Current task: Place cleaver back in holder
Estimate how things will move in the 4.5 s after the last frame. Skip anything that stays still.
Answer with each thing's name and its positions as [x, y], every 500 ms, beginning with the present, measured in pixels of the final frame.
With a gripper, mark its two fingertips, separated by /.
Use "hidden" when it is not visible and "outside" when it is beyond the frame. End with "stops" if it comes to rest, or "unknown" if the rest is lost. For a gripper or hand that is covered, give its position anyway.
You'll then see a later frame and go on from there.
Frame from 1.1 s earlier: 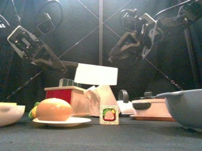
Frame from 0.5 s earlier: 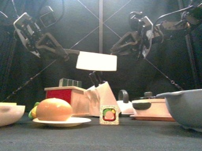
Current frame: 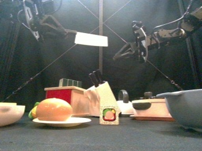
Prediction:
white cleaver with black handle: [88, 38] [85, 45] [83, 51] [80, 61] [79, 70] [80, 76] [82, 78] [85, 81] [89, 86] [92, 91]
left gripper: [67, 35]/[67, 32] [69, 38]/[68, 39] [69, 41]/[67, 42] [68, 49]/[66, 50] [68, 57]/[65, 59] [70, 64]/[66, 65] [72, 64]/[68, 66] [76, 67]/[73, 69] [82, 71]/[78, 72] [88, 71]/[82, 73]
right gripper: [113, 58]/[114, 60] [113, 62]/[115, 63] [111, 69]/[113, 71] [108, 76]/[110, 78] [107, 78]/[108, 80] [106, 80]/[107, 82] [106, 81]/[107, 82] [106, 83]/[108, 85] [106, 84]/[108, 86] [106, 84]/[108, 87]

